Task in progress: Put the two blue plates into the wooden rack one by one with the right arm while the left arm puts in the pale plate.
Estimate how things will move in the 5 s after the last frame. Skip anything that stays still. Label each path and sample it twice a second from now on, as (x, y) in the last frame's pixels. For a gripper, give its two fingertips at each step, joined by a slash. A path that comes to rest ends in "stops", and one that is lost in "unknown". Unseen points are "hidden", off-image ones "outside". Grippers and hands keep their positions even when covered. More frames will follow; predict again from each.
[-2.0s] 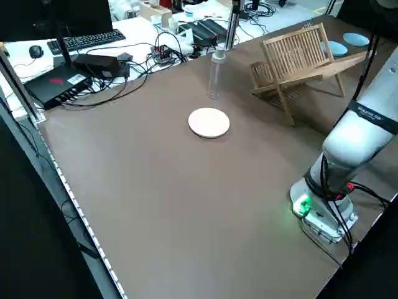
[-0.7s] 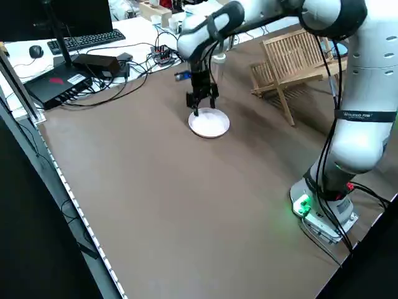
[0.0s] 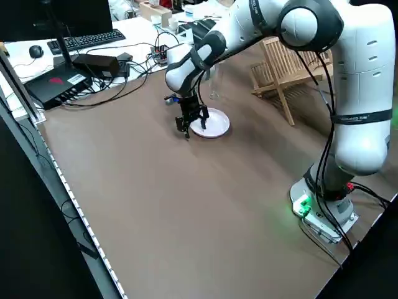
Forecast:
pale plate: (210, 123) (217, 116) (225, 109) (241, 98) (288, 73) (308, 65) (310, 69) (312, 71) stops
blue plate: hidden hidden hidden (334, 48) (334, 48) (336, 44) (340, 38) hidden hidden hidden (343, 47)
left gripper: (188, 138)/(205, 129) (197, 126)/(209, 120) (206, 115)/(213, 111) (223, 101)/(226, 98) (270, 75)/(273, 72) (295, 64)/(299, 61) (305, 63)/(309, 59) (293, 61)/(300, 55) (271, 52)/(282, 46) (252, 39)/(266, 36) (233, 26)/(251, 26)
right gripper: outside outside outside outside (340, 45)/(349, 50) (343, 42)/(350, 46) (347, 36)/(350, 39) outside outside outside (351, 40)/(354, 42)

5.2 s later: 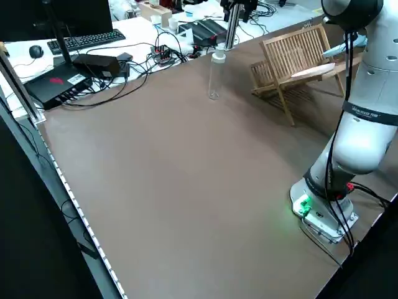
blue plate: (343, 47) (340, 53) (336, 59) stops
left gripper: (226, 21)/(245, 22) (229, 18)/(247, 15) (232, 15)/(249, 9) (233, 17)/(250, 10) (233, 16)/(250, 10) stops
right gripper: (351, 40)/(354, 42) (351, 32)/(357, 34) (351, 24)/(360, 26) outside outside (373, 31)/(384, 35) (371, 34)/(382, 38) (368, 38)/(378, 43) (366, 41)/(375, 46) (365, 40)/(373, 44) (365, 39)/(370, 42)

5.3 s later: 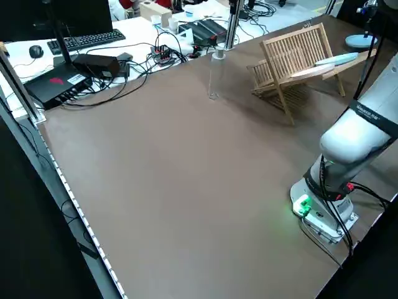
blue plate: (361, 41) (369, 32) (378, 24) (365, 31) (351, 40) (345, 48) (340, 56) (338, 57) stops
right gripper: (365, 38)/(368, 40) (375, 29)/(377, 31) (384, 20)/(387, 22) (373, 24)/(376, 26) (361, 31)/(364, 33) (357, 40)/(360, 41) (352, 46)/(357, 46) (352, 33)/(358, 33) (351, 21)/(359, 19) outside outside

